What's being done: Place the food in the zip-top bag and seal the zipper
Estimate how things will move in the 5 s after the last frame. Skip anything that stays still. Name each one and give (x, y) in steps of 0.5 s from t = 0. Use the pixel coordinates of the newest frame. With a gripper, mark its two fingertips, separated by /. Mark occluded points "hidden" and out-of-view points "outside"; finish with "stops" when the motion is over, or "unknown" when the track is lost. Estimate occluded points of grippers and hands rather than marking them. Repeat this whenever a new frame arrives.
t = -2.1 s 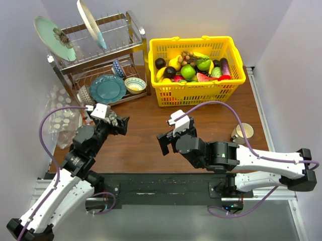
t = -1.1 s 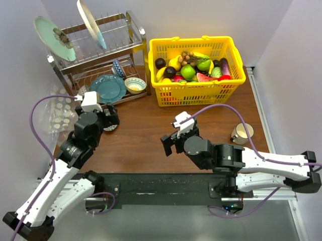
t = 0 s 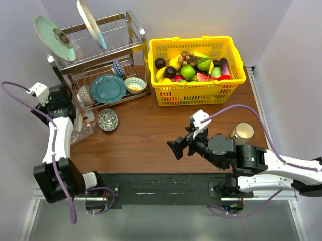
polka-dot zip-top bag: (59, 110) (59, 109) (59, 107) (57, 101) (45, 83) (54, 71) (116, 91) (139, 103) (140, 118) (139, 118) (136, 118)
robot's left gripper: (44, 119)/(56, 107) (46, 114)/(57, 103) (48, 115)/(50, 112) (43, 105)/(43, 105) (25, 103)/(25, 103) (63, 78)/(63, 78) (135, 92)/(135, 92) (123, 108)/(136, 102) (118, 118)/(135, 116) (148, 117)/(162, 118) (153, 119)/(157, 119)
robot's right gripper: (167, 141)/(184, 127) (163, 143)/(179, 129) (162, 143)/(179, 128) (160, 144)/(176, 129) (160, 144)/(176, 130) (162, 141)/(179, 127) (173, 133)/(192, 123) (174, 132)/(194, 124) (170, 135)/(189, 128) (176, 131)/(196, 126) (180, 133)/(199, 128)

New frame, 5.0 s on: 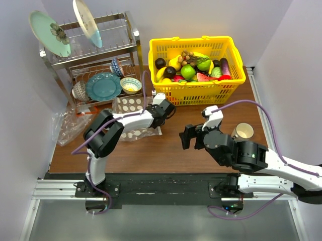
polka-dot zip-top bag: (136, 118) (131, 118) (133, 122) (137, 125) (141, 127) (144, 129) (144, 131) (141, 139) (138, 140) (134, 138) (132, 138)
robot's left gripper: (152, 118)/(157, 119) (148, 119)/(148, 119) (144, 127)/(144, 127) (149, 129)/(149, 129) (151, 131)/(151, 131) (152, 133)/(152, 133) (152, 132)/(152, 132) (144, 126)/(149, 127) (148, 127)/(148, 127) (147, 124)/(147, 124) (146, 128)/(146, 128)
robot's right gripper: (180, 133)/(199, 128) (168, 139)/(187, 133) (154, 135)/(169, 132) (151, 132)/(161, 131) (156, 124)/(164, 124) (156, 125)/(163, 125) (157, 126)/(157, 126) (155, 129)/(155, 129) (152, 131)/(156, 131) (145, 135)/(156, 132) (144, 136)/(155, 132)

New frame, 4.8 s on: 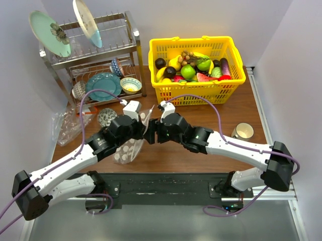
polka-dot zip-top bag: (132, 138) (131, 139) (132, 143) (135, 142) (137, 141) (138, 141) (138, 140) (139, 139) (140, 140) (138, 141) (134, 140)
robot's left gripper: (146, 127)/(146, 127) (146, 126)/(146, 126) (144, 129)/(144, 129) (143, 127)/(143, 127) (141, 124)/(141, 124) (133, 125)/(133, 125) (140, 124)/(140, 124) (143, 124)/(143, 124) (141, 126)/(145, 127) (141, 127)/(141, 127) (139, 126)/(139, 126)
robot's right gripper: (144, 136)/(156, 132) (142, 138)/(154, 135) (145, 138)/(155, 136) (154, 134)/(161, 132) (161, 133)/(167, 131) (165, 131)/(170, 130) (155, 133)/(161, 130) (154, 134)/(157, 132) (155, 132)/(155, 132) (152, 133)/(159, 130) (146, 132)/(159, 126)

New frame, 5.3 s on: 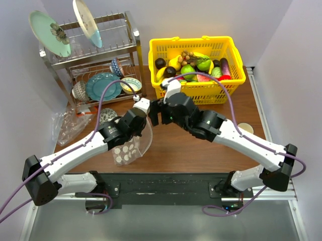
polka-dot zip-top bag: (132, 139) (129, 136) (128, 135) (127, 134) (126, 133) (125, 133) (125, 133) (125, 132) (130, 132) (137, 131) (142, 131)
bunch of brown longans: (190, 59) (190, 59) (190, 59) (189, 59) (188, 57) (193, 49) (172, 89) (158, 132) (151, 145) (148, 144) (154, 140)
robot's left gripper: (138, 125)/(138, 125) (138, 124)/(138, 124) (138, 125)/(138, 125) (138, 125)/(138, 125) (137, 123)/(137, 123) (137, 123)/(137, 123) (137, 123)/(137, 123) (138, 124)/(138, 124) (142, 125)/(142, 125) (147, 125)/(147, 125) (150, 124)/(150, 124)
robot's right gripper: (150, 114)/(165, 108) (180, 72)/(198, 72) (196, 54)/(209, 61) (199, 52)/(209, 60) (202, 53)/(202, 54) (209, 35)/(209, 35) (188, 67)/(188, 67) (161, 117)/(162, 117) (150, 121)/(150, 121) (151, 120)/(151, 120) (166, 119)/(166, 119)

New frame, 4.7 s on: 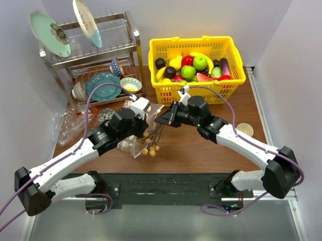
polka-dot zip-top bag: (139, 130) (144, 133) (149, 130) (155, 129) (160, 130) (162, 130) (160, 129) (156, 124) (157, 129) stops
bunch of brown longans: (150, 142) (156, 138) (161, 135) (167, 135) (171, 135) (172, 133) (169, 131) (166, 132) (166, 134) stops
robot's left gripper: (148, 125)/(148, 125) (152, 126)/(152, 126) (158, 128)/(158, 128) (166, 127)/(166, 127) (171, 127)/(171, 127) (172, 123)/(172, 123) (169, 121)/(169, 121) (166, 120)/(166, 120) (166, 123)/(166, 123) (166, 125)/(166, 125) (166, 125)/(166, 125)
robot's right gripper: (156, 120)/(156, 120) (168, 117)/(168, 118) (170, 120)/(170, 121) (179, 116)/(179, 116) (176, 116)/(178, 117) (178, 114)/(192, 120) (182, 123)/(192, 123) (173, 131)/(181, 130) (174, 130)/(180, 129) (178, 129)/(179, 129) (175, 130)/(177, 130)

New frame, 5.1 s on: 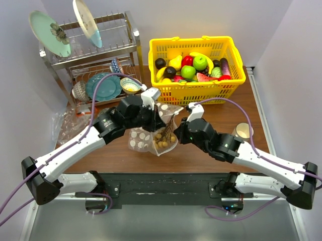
polka-dot zip-top bag: (155, 130) (161, 130) (144, 129) (133, 128) (132, 123) (132, 123) (134, 123) (127, 122) (132, 124) (137, 124) (140, 125)
bunch of brown longans: (165, 135) (164, 128) (142, 131) (134, 131) (133, 129) (133, 131) (133, 130) (128, 126) (131, 128) (134, 130) (138, 131)
green apple: (200, 63) (200, 63) (200, 63) (200, 63) hidden (200, 63) (200, 63) (200, 62) hidden (183, 81) (169, 111)
robot's left gripper: (165, 124)/(165, 124) (151, 114)/(151, 114) (134, 107)/(134, 107) (124, 112)/(124, 112) (128, 109)/(128, 109) (131, 110)/(131, 110) (133, 109)/(133, 109) (121, 105)/(121, 105) (127, 108)/(127, 108) (137, 110)/(137, 110) (145, 115)/(145, 115)
robot's right gripper: (175, 131)/(175, 131) (177, 117)/(178, 117) (161, 123)/(165, 122) (158, 114)/(165, 112) (177, 83)/(185, 83) (192, 63)/(208, 66) (193, 61)/(209, 65) (197, 58)/(208, 61) (196, 51)/(208, 53) (180, 82)/(189, 80) (169, 114)/(175, 110)

